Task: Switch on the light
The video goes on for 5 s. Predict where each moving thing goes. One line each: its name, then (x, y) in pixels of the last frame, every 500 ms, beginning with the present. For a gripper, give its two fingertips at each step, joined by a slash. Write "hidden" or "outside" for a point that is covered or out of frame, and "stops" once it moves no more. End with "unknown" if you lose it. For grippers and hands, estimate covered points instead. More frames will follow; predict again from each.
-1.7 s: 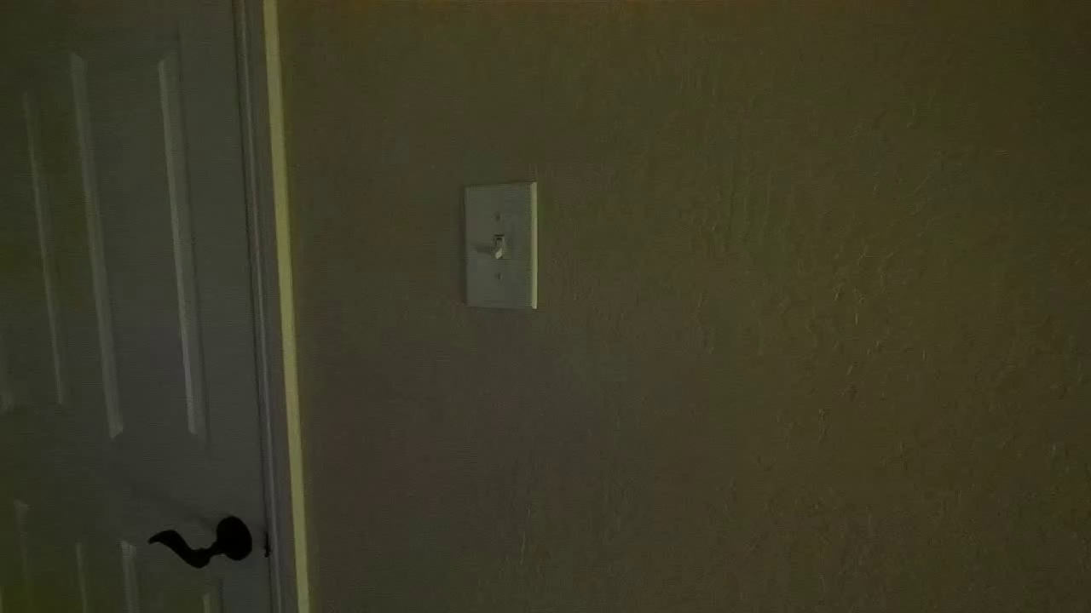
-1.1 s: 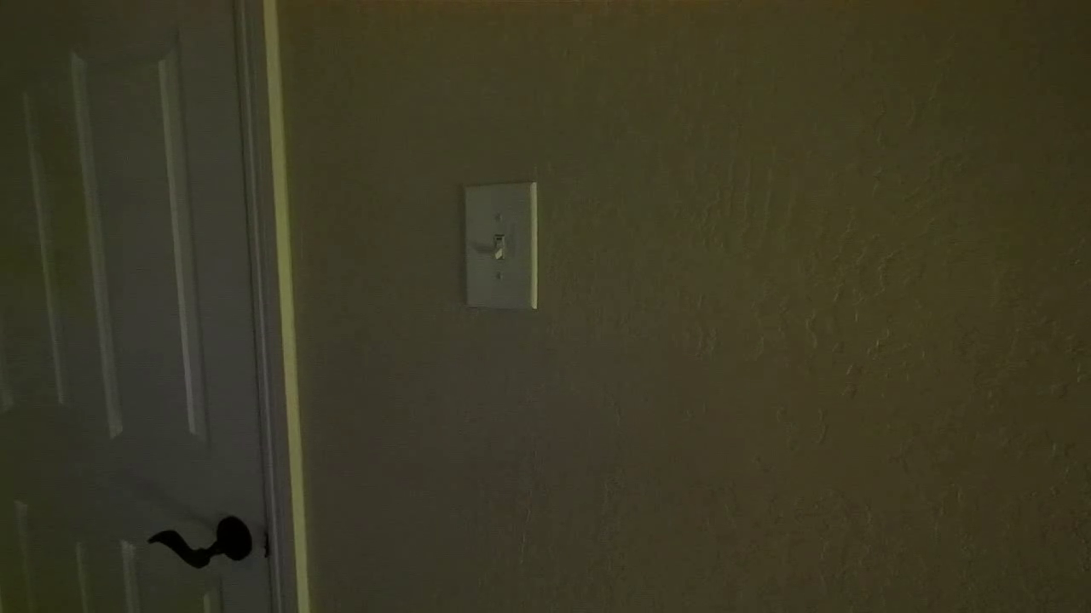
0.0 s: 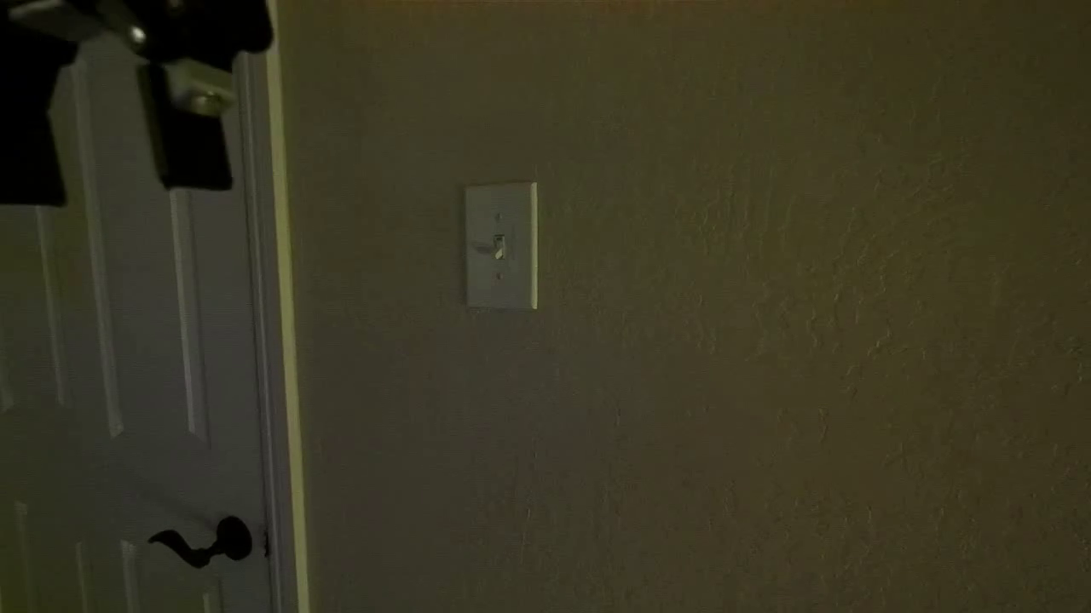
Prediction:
gripper: (193, 185)/(36, 200) (301, 204)/(172, 210) (304, 210)/(175, 214) (410, 277)/(303, 276) (462, 288)/(398, 290) (484, 288)/(469, 288) (498, 288)/(491, 287) (506, 286)/(500, 285) (510, 278)/(504, 278) (511, 245)/(505, 245) (509, 251)/(503, 250)

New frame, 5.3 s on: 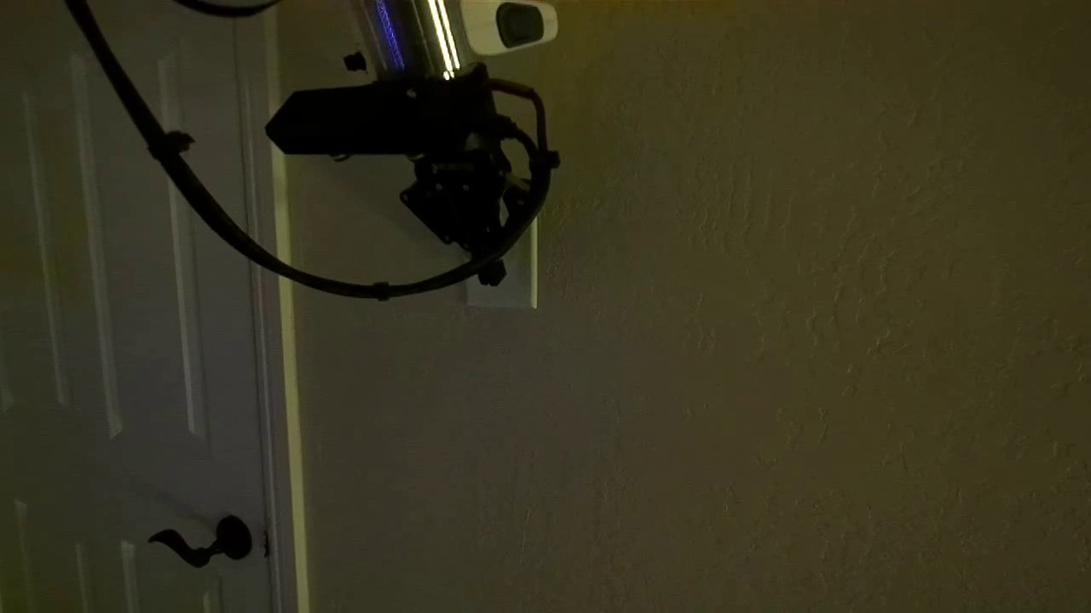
gripper: (497, 285)/(491, 284) (494, 283)/(487, 282) (495, 273)/(489, 272) (494, 274)/(488, 274) (493, 261)/(487, 260) (492, 252)/(486, 252) (399, 274)/(393, 272) (260, 319)/(253, 316) (162, 361)/(155, 357) stops

